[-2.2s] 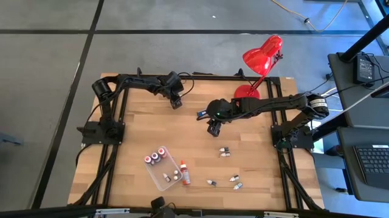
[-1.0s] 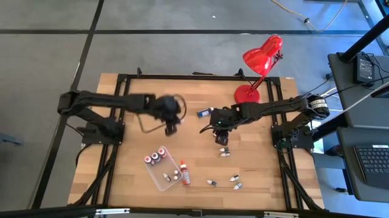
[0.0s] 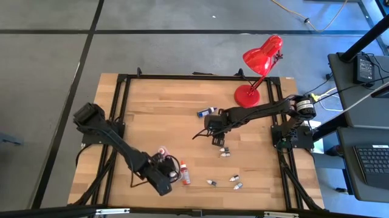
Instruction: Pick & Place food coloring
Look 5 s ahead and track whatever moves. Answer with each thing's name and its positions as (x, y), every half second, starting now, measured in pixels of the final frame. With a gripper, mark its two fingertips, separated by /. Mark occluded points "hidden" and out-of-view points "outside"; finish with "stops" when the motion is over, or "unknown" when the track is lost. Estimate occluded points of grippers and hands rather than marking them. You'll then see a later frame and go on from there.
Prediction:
robot's left gripper: (170, 175)/(171, 177) (169, 175)/(170, 179) (169, 175)/(170, 179) (168, 178)/(169, 182) (169, 179)/(170, 183) (183, 164)/(184, 168) (193, 141)/(196, 147) (209, 138)/(209, 144) (209, 135)/(210, 140) stops
robot's right gripper: (215, 134)/(216, 128) (214, 135)/(216, 129) (214, 135)/(215, 129) (215, 137)/(216, 131) (215, 135)/(215, 133) (204, 134)/(204, 131) (202, 138)/(202, 134) (206, 136)/(206, 133) (207, 137)/(207, 134) (207, 138)/(207, 133) (209, 140)/(209, 129)

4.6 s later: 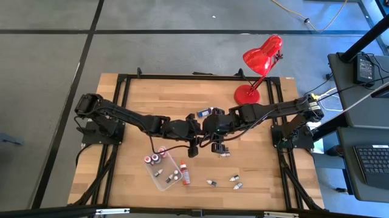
small food coloring bottle: hidden (204, 136) (196, 144) hidden hidden hidden hidden hidden hidden hidden hidden
robot's left gripper: (209, 135)/(209, 139) (208, 135)/(208, 139) (195, 144)/(196, 147) (176, 168)/(177, 171) (169, 177)/(170, 180) (167, 177)/(168, 180) (166, 176)/(169, 181) (166, 176)/(169, 181) (166, 176)/(169, 181) (167, 177)/(170, 182) (177, 172)/(179, 177)
robot's right gripper: (207, 138)/(207, 133) (212, 141)/(212, 129) (222, 145)/(222, 132) (224, 147)/(223, 135) (227, 149)/(226, 140) (226, 151)/(225, 142) (226, 151)/(224, 143) (225, 151)/(224, 145) (226, 153)/(225, 147) stops

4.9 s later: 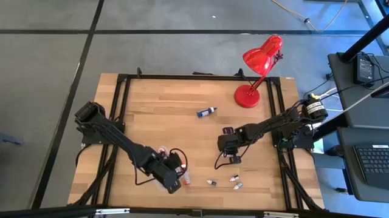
small food coloring bottle: hidden hidden hidden (207, 136) (206, 134) (205, 133) (205, 133) (205, 134) (197, 141) (190, 159) hidden
robot's left gripper: (176, 173)/(179, 178) (176, 172)/(179, 177) (181, 163)/(184, 168) (198, 145)/(200, 151) (197, 134)/(199, 141) (198, 130)/(200, 136) (201, 132)/(202, 137) (202, 133)/(202, 136) (199, 139)/(199, 141) (182, 168)/(182, 170) (169, 175)/(170, 177)
robot's right gripper: (225, 151)/(224, 149) (224, 151)/(223, 147) (220, 149)/(219, 146) (204, 138)/(203, 134) (204, 136)/(203, 132) (202, 137)/(201, 133) (202, 137)/(202, 133) (202, 137)/(202, 133) (212, 142)/(211, 131) (222, 148)/(222, 138) (224, 152)/(223, 142)

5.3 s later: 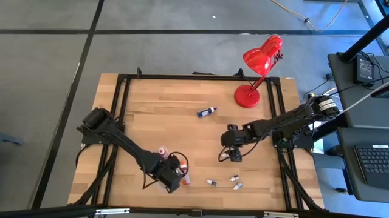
small food coloring bottle: (225, 155) (225, 155) (225, 155) hidden hidden hidden (204, 144) (203, 144) (196, 154) hidden hidden
robot's left gripper: (169, 174)/(170, 176) (169, 175)/(171, 177) (169, 176)/(170, 179) (178, 163)/(180, 168) (197, 147)/(199, 156) (204, 141)/(206, 149) (203, 142)/(204, 145) (204, 143)/(204, 145) (194, 154)/(195, 157) (172, 174)/(172, 176) (164, 178)/(165, 180)
robot's right gripper: (225, 153)/(224, 143) (228, 160)/(226, 150) (227, 157)/(226, 152) (218, 151)/(217, 148) (202, 149)/(202, 145) (206, 145)/(205, 142) (205, 145)/(205, 142) (206, 148)/(205, 142) (218, 152)/(216, 142) (226, 159)/(223, 149) (227, 169)/(224, 161)

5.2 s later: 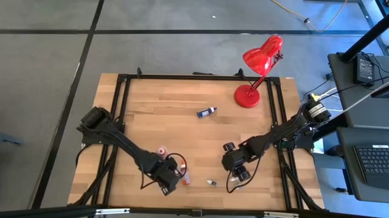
small food coloring bottle: (234, 178) (234, 178) (234, 178) (234, 178) (231, 172) (225, 163) (218, 158) stops
robot's left gripper: (164, 178)/(165, 180) (165, 177)/(167, 179) (167, 178)/(168, 180) (167, 177)/(169, 181) (176, 178)/(179, 183) (201, 165)/(203, 172) (215, 155)/(217, 162) (218, 156)/(219, 162) stops
robot's right gripper: (231, 172)/(227, 164) (238, 180)/(233, 173) (238, 182)/(233, 174) (237, 180)/(232, 172) (235, 177)/(234, 175) (221, 159)/(220, 156) stops

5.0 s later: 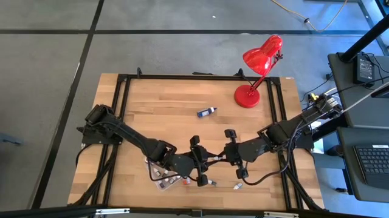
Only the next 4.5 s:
robot's left gripper: (218, 157)/(218, 161) (216, 159)/(216, 162) (181, 172)/(182, 175) (170, 175)/(171, 177) (172, 172)/(173, 176) (172, 172)/(174, 176) (181, 170)/(182, 175) (201, 178)/(200, 183) (204, 181)/(202, 186) (204, 183)/(202, 187)
robot's right gripper: (218, 160)/(218, 156) (219, 162)/(218, 157) (222, 171)/(220, 158) (231, 184)/(230, 172) (240, 191)/(236, 180) (240, 188)/(237, 182) (239, 185)/(238, 182) (216, 190)/(215, 186) (209, 192)/(208, 188) (204, 188)/(203, 184)

